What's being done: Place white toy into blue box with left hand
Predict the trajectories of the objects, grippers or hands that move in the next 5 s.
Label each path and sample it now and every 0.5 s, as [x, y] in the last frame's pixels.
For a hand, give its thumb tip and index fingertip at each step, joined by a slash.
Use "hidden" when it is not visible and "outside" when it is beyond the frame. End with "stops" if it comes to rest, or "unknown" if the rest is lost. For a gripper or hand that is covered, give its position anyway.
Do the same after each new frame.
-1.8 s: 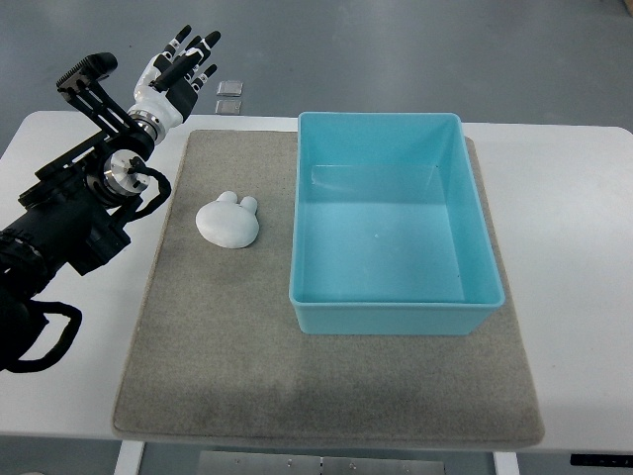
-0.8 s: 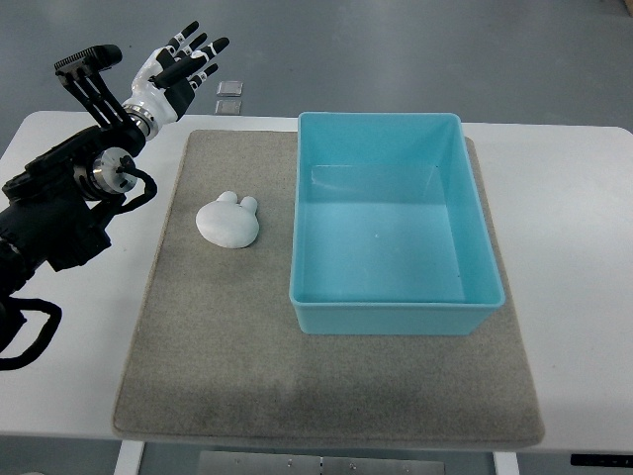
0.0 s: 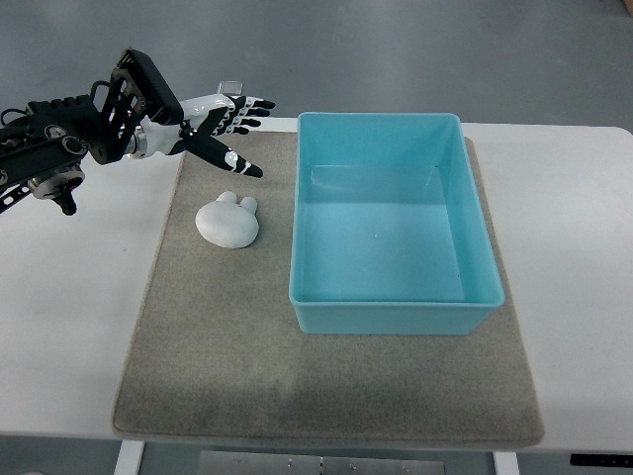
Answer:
white bunny plush toy: [228, 222] [228, 222] [228, 222] [228, 222] [228, 222] [228, 222] [229, 218] [230, 210] [238, 176] [255, 144] [294, 132]
black and white robot hand: [261, 174]/[273, 105] [240, 219]/[278, 150] [229, 237]/[279, 176] [218, 236]/[272, 178] [213, 240]/[268, 186] [209, 243]/[266, 193] [216, 234]/[257, 200] [225, 220]/[247, 198] [234, 186]/[253, 162] [252, 154]/[270, 128] [290, 143]/[309, 116]

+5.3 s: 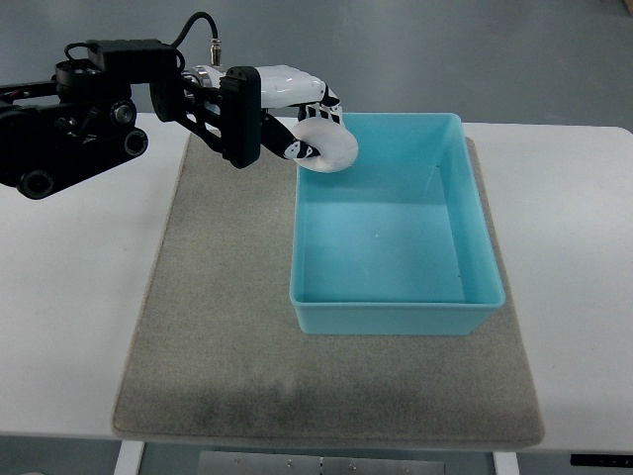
white bunny plush toy: [323, 142] [352, 171] [357, 216] [371, 224] stops
black and white robot hand: [318, 153]/[338, 126] [347, 182]/[368, 155] [339, 208]/[388, 157] [319, 182]/[367, 121] [278, 117]/[300, 41] [254, 49]/[246, 8] [240, 14]/[217, 0] [230, 0]/[199, 0] [210, 3]/[177, 0] [219, 12]/[185, 0] [221, 10]/[187, 0]

